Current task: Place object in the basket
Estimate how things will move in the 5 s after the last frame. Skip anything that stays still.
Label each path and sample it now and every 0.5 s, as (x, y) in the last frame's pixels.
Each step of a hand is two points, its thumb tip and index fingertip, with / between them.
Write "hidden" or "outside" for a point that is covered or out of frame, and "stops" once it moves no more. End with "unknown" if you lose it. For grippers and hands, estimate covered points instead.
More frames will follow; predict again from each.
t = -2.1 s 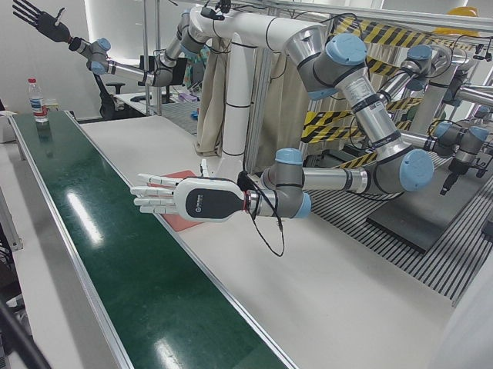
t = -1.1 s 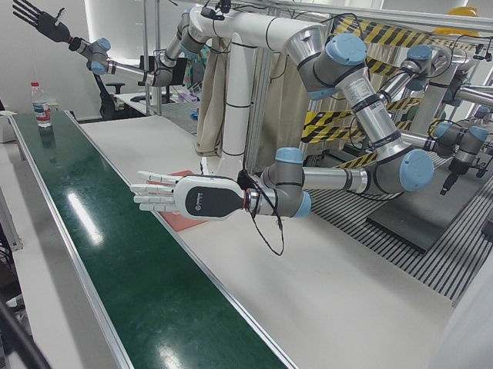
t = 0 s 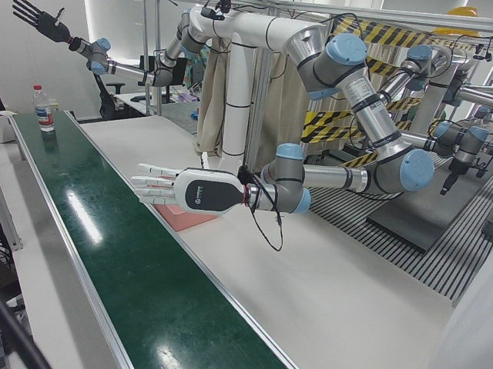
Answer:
clear plastic bottle with red cap: (43, 109) (44, 110) (45, 112) (47, 114) (49, 116) (50, 119) (51, 121) (53, 123) (54, 125) (56, 127) (58, 130)
right robot hand, white: (204, 153)/(139, 165) (204, 152)/(139, 165) (205, 152)/(140, 163) (205, 150)/(140, 162) (206, 149)/(140, 161) (206, 148)/(140, 160) (205, 149)/(140, 162) (204, 155)/(140, 169) (203, 160)/(140, 177) (202, 164)/(139, 183) (200, 168)/(138, 188)

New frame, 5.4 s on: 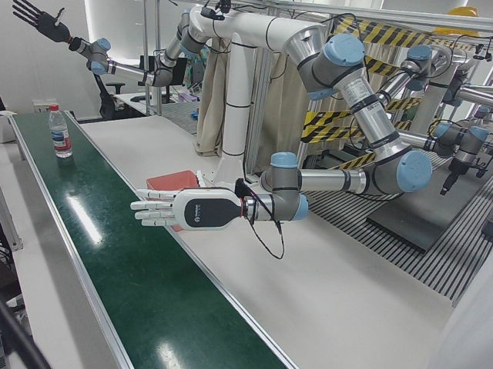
clear plastic bottle with red cap: (59, 132) (61, 135) (63, 137) (65, 139) (66, 142) (69, 145) (71, 149) (74, 153) (76, 156) (78, 159) (81, 163)
right robot hand, white: (199, 171)/(137, 191) (196, 168)/(133, 188) (194, 166)/(129, 185) (190, 165)/(125, 184) (185, 163)/(120, 182) (177, 159)/(112, 177) (168, 155)/(103, 173) (157, 153)/(93, 171) (144, 153)/(80, 170) (131, 152)/(67, 169) (129, 152)/(64, 168)

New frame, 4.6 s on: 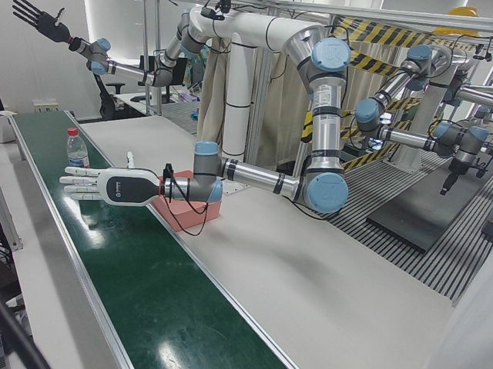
clear plastic bottle with red cap: (79, 160) (81, 163) (83, 166) (86, 170) (89, 173) (92, 176) (109, 161) (127, 146) (146, 141) (157, 155) (161, 175)
right robot hand, white: (129, 152)/(65, 169) (129, 152)/(64, 168) (128, 151)/(62, 166) (124, 150)/(58, 166) (119, 150)/(53, 165) (114, 149)/(50, 163) (120, 137)/(74, 146) (126, 125)/(99, 130) (143, 122)/(122, 125) (160, 120)/(133, 125) (174, 116)/(138, 124)

